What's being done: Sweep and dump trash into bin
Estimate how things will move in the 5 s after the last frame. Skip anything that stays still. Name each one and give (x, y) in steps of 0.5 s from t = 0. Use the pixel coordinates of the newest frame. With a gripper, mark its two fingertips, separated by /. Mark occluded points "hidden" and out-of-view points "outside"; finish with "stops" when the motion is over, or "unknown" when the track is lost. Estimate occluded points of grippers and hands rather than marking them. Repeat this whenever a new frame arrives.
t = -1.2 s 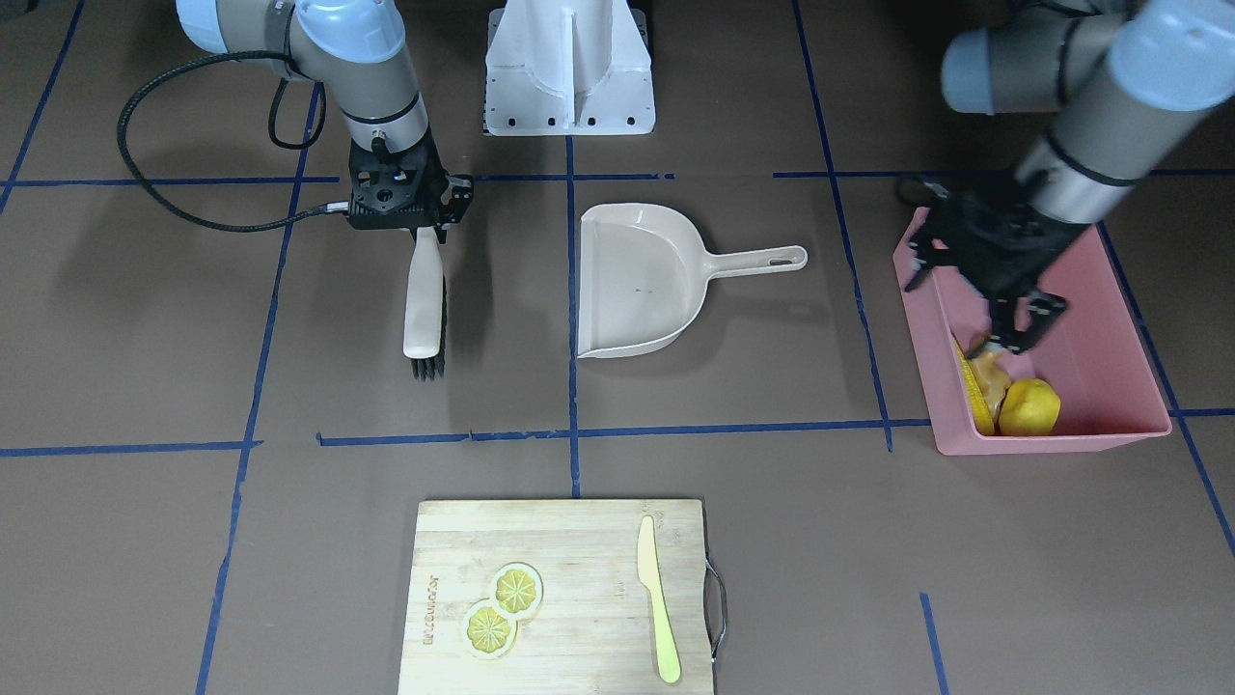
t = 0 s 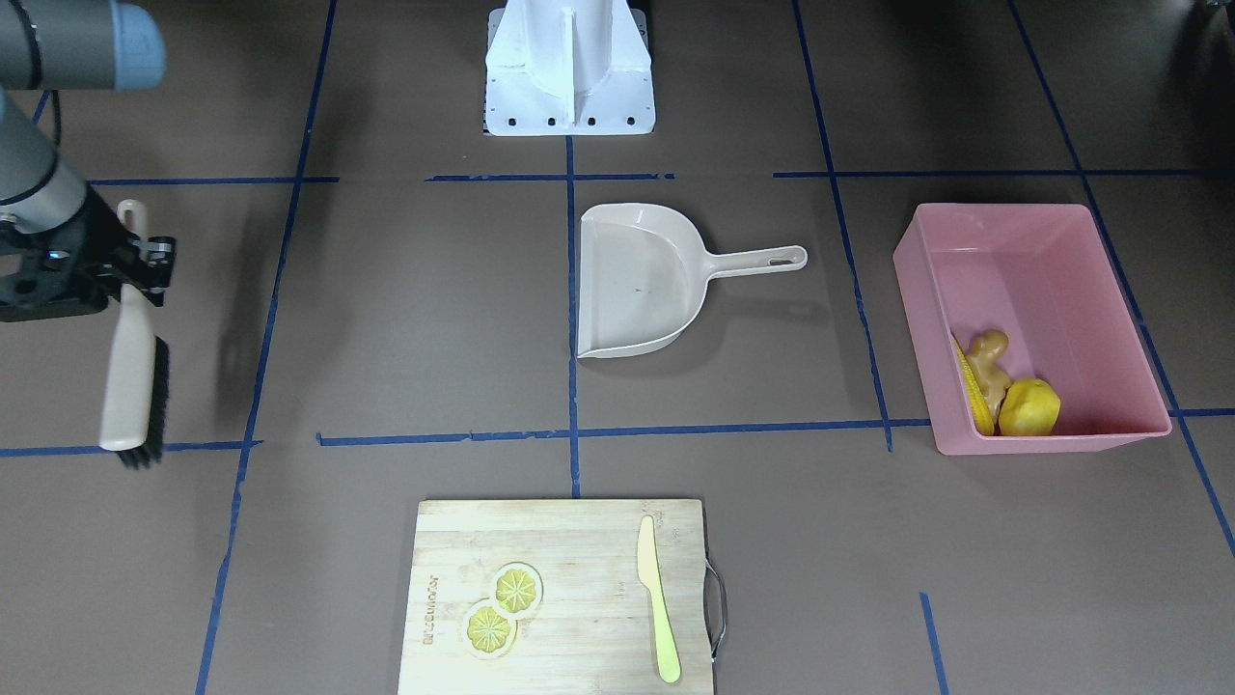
white brush with black bristles: (133, 357) (70, 352) (9, 347) (6, 339) (3, 332) (11, 323) (28, 313) (37, 308) stops
robot's right gripper: (169, 305)/(145, 308) (77, 291)/(52, 294) (39, 285)/(16, 289) (21, 269)/outside (23, 272)/(2, 272) (47, 267)/(28, 268) (69, 263)/(49, 264) (78, 262)/(42, 263) (67, 250)/(2, 257) outside outside

